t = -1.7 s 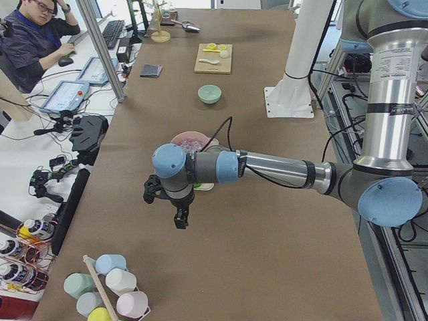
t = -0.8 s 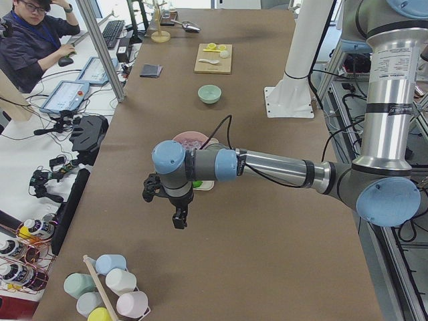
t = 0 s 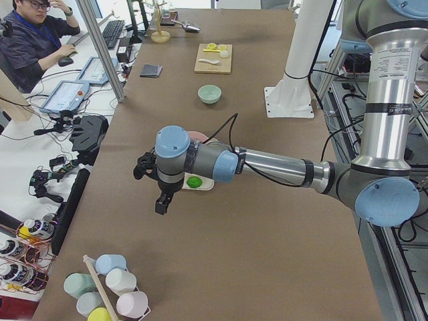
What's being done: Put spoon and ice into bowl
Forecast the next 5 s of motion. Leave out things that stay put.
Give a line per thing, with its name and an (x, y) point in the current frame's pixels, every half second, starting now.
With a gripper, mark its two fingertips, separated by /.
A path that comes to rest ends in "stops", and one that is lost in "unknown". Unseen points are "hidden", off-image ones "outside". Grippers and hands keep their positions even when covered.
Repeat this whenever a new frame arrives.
robot's left gripper: (164, 211)/(175, 190) (154, 204)/(168, 185) (150, 189)/(164, 170) (167, 167)/(174, 147) (183, 152)/(186, 134) (191, 152)/(193, 136) (194, 156)/(197, 142) stops
robot's right gripper: (217, 0)/outside outside outside (207, 16)/(206, 12) (206, 32)/(207, 27) (207, 36)/(207, 31) stops

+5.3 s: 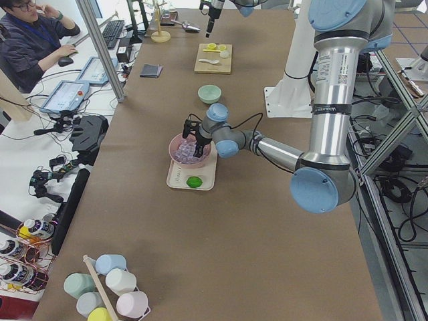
clear ice cube: (197, 156) (198, 154) (198, 143) (196, 120) (192, 96) (198, 96) (203, 96) (207, 96) hidden (209, 98) (209, 98)
robot's left gripper: (195, 156)/(197, 146) (195, 154)/(196, 147) (197, 147)/(198, 140) (190, 116)/(191, 108) (190, 95)/(190, 87) (201, 93)/(201, 86) (205, 96)/(205, 85) (201, 96)/(203, 81) (174, 126)/(179, 109) (166, 163)/(175, 146) (166, 165)/(175, 148)
robot's right gripper: (207, 37)/(208, 31) (207, 37)/(208, 31) (206, 37)/(207, 31) (206, 37)/(207, 32) (206, 38)/(206, 32) (206, 39)/(206, 33) (206, 39)/(206, 34) (206, 41)/(206, 35) (204, 50)/(205, 44) (204, 59)/(206, 52) (206, 62)/(207, 57)

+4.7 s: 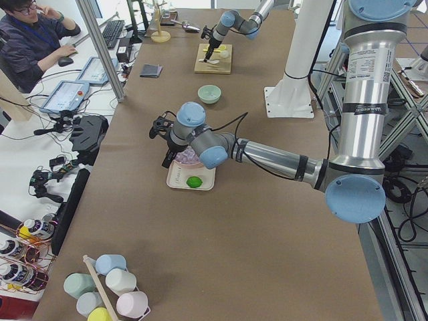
white spoon: (209, 62) (209, 62) (209, 62) (209, 63) (208, 72) (206, 80) (206, 87) (208, 92) stops
robot's left gripper: (166, 165)/(175, 148) (166, 166)/(175, 149) (166, 165)/(175, 149) (165, 165)/(175, 149) (165, 166)/(174, 149) (165, 168)/(174, 151) (165, 171)/(174, 154) (165, 172)/(174, 155) (166, 173)/(175, 156) (163, 182)/(173, 163) (165, 215)/(178, 194)
robot's right gripper: (205, 61)/(206, 55) (206, 62)/(207, 57) (206, 63)/(207, 60) (204, 63)/(205, 62) (201, 68)/(202, 67) (202, 79)/(203, 78) (203, 86)/(205, 85) (202, 87)/(207, 84) (195, 74)/(202, 68) (194, 50)/(196, 41) (195, 25)/(194, 18)

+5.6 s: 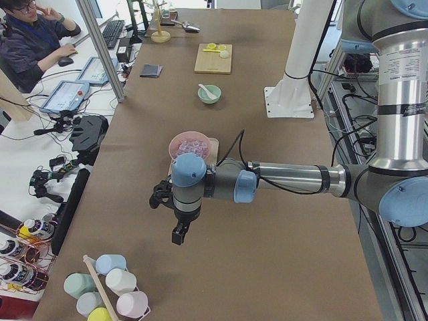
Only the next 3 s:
robot's right gripper: (209, 6)/outside (221, 2)/outside stops

